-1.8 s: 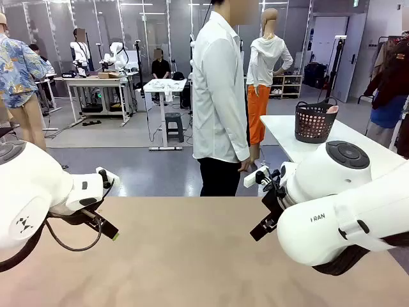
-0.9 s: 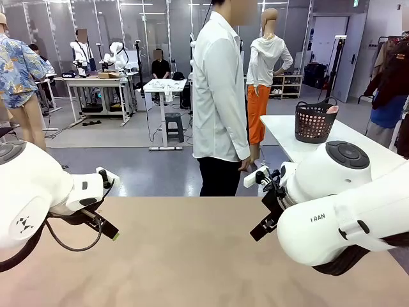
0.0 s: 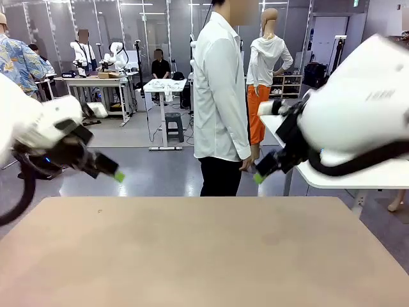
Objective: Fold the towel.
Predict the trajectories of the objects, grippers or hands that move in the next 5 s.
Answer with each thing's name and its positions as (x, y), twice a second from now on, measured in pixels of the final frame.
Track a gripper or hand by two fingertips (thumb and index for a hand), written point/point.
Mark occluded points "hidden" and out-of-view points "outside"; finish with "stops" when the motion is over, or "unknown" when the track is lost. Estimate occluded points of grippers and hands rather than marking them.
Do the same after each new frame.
black perforated basket: (314, 122) (314, 122) (314, 122) (313, 122) (312, 121) (311, 121) (283, 135) (273, 152) (293, 177) (306, 195) (305, 195)
pink towel: hidden (316, 123) (316, 123) (315, 122) (314, 121) (313, 120) (284, 134) (273, 150) (292, 173) (303, 195) (304, 198)
hand on the left: (250, 168)/(241, 170) (251, 168)/(242, 170) (251, 168)/(242, 170) (269, 149)/(264, 152) (287, 130)/(286, 135) (305, 111)/(309, 117) (268, 122)/(272, 129) (248, 129)/(252, 141) (262, 143)/(259, 159) (291, 172)/(280, 185) (308, 184)/(302, 193)
hand on the right: outside outside outside outside outside (273, 114)/(280, 120) (265, 121)/(271, 123) (268, 132)/(275, 130) (291, 151)/(301, 147) (308, 166)/(318, 161) (309, 167)/(318, 162)
robot's left gripper: (120, 173)/(98, 171) (12, 99)/(7, 126) outside outside outside stops
robot's right gripper: (285, 170)/(260, 176) (349, 155)/(336, 135) outside outside stops

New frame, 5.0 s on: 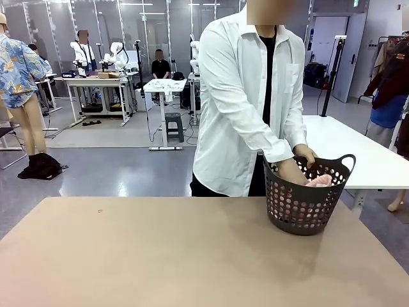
pink towel: (304, 198) (289, 128) (235, 189) (191, 238) (193, 243) (194, 247) (199, 234) (203, 218) (196, 204) (186, 128) (185, 164)
hand on the left: (308, 184)/(302, 193) (250, 72)/(255, 77) (223, 133)/(222, 142) (199, 184)/(193, 197) (184, 202)/(176, 215) (169, 220)/(159, 230) (181, 196)/(175, 203) (189, 163)/(186, 171) (144, 133)/(147, 139) (150, 3)/(151, 10) (133, 71)/(137, 81)
hand on the right: (309, 167)/(318, 162) outside outside (303, 170)/(310, 165) (246, 175)/(251, 175) (197, 182)/(200, 187) (206, 153)/(205, 159) (221, 121)/(217, 128) (235, 126)/(231, 131) (263, 2)/(264, 10) (260, 67)/(260, 76)

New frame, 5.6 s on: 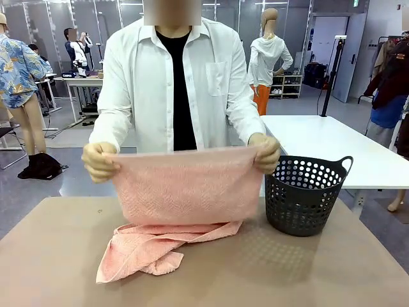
pink towel: (183, 207) (184, 206) (185, 205) (186, 204) (185, 202) (185, 201) (185, 200) stops
hand on the left: (113, 152)/(120, 166) (112, 148)/(118, 162) (110, 143)/(115, 158) (108, 139)/(112, 154) (104, 137)/(108, 152) (102, 135)/(105, 149) (101, 134)/(102, 145) (100, 134)/(99, 142) (99, 132)/(98, 141) stops
hand on the right: (255, 146)/(255, 155) (261, 145)/(259, 156) (267, 144)/(263, 156) (272, 142)/(267, 155) (273, 138)/(269, 151) (274, 136)/(269, 147) (274, 133)/(270, 145) (275, 131)/(270, 143) (276, 130)/(272, 141) (277, 129)/(273, 140) (279, 126)/(275, 138)
robot's left gripper: outside outside outside outside outside (24, 121)/(34, 100) (29, 126)/(40, 105) (33, 138)/(52, 114) (67, 145)/(91, 120) (93, 140)/(113, 119) (99, 144)/(117, 122)
robot's right gripper: outside outside outside outside (371, 115)/(375, 134) (331, 105)/(339, 128) (325, 97)/(333, 121) (313, 98)/(323, 122) (268, 97)/(279, 122) (264, 98)/(275, 123) (258, 111)/(266, 134)

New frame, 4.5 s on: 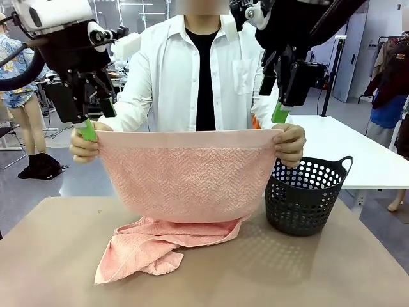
hand on the left: (100, 130)/(98, 139) (101, 130)/(96, 138) (102, 129)/(96, 137) (102, 129)/(97, 136) (99, 129)/(95, 136) (98, 130)/(94, 138) (99, 139)/(98, 147) (108, 169)/(111, 179) outside outside outside
robot's left gripper: (93, 140)/(113, 119) (99, 144)/(117, 122) (105, 154)/(120, 132) (113, 158)/(119, 148) (115, 154)/(116, 153) stops
robot's right gripper: (264, 98)/(275, 123) (258, 111)/(266, 134) (256, 120)/(262, 143) (254, 130)/(260, 153) (255, 142)/(259, 158) (257, 153)/(259, 157) stops

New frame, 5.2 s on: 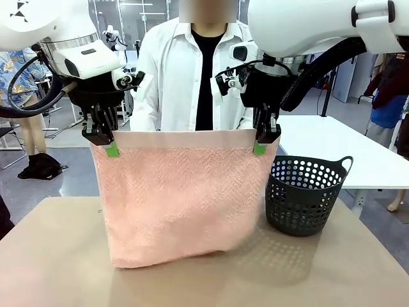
pink towel: (183, 195) (186, 194) (189, 193) (192, 192) (191, 189) (189, 181) (189, 177) (189, 185) (189, 196) stops
hand on the left: outside outside outside outside outside (135, 101)/(133, 109) (112, 112)/(110, 121) (99, 123)/(100, 132) (96, 129)/(100, 139) stops
hand on the right: outside outside outside outside outside (245, 104)/(246, 113) (265, 112)/(264, 119) (276, 121)/(273, 129) (277, 127)/(273, 136) stops

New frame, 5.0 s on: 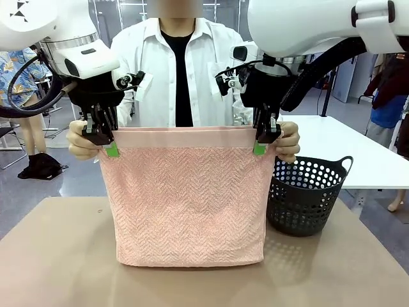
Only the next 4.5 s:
pink towel: (189, 196) (189, 194) (190, 191) (189, 187) (189, 187) (189, 187) (189, 187) (189, 186) (191, 185) (192, 184)
hand on the left: (98, 129)/(101, 139) (102, 127)/(104, 135) (104, 122)/(105, 130) (102, 117)/(105, 125) (100, 117)/(100, 122) (100, 117)/(101, 124) (100, 117)/(102, 124) (104, 125)/(105, 133) (124, 167)/(121, 176) (144, 209)/(136, 218)
hand on the right: (277, 126)/(273, 136) (279, 125)/(275, 134) (280, 122)/(275, 130) (279, 116)/(271, 122) (279, 115)/(273, 120) (279, 115)/(273, 120) (278, 115)/(273, 120) (275, 124)/(271, 128) (263, 166)/(263, 171) (251, 208)/(255, 214)
robot's left gripper: (113, 160)/(118, 150) (109, 157)/(119, 137) (109, 142)/(120, 118) (114, 129)/(124, 105) (117, 138)/(126, 115) (124, 139)/(125, 136) (123, 142)/(125, 136) (124, 140)/(125, 139) stops
robot's right gripper: (257, 151)/(258, 157) (256, 141)/(261, 158) (258, 112)/(264, 137) (257, 100)/(263, 127) (252, 112)/(256, 136) (253, 138)/(253, 139) stops

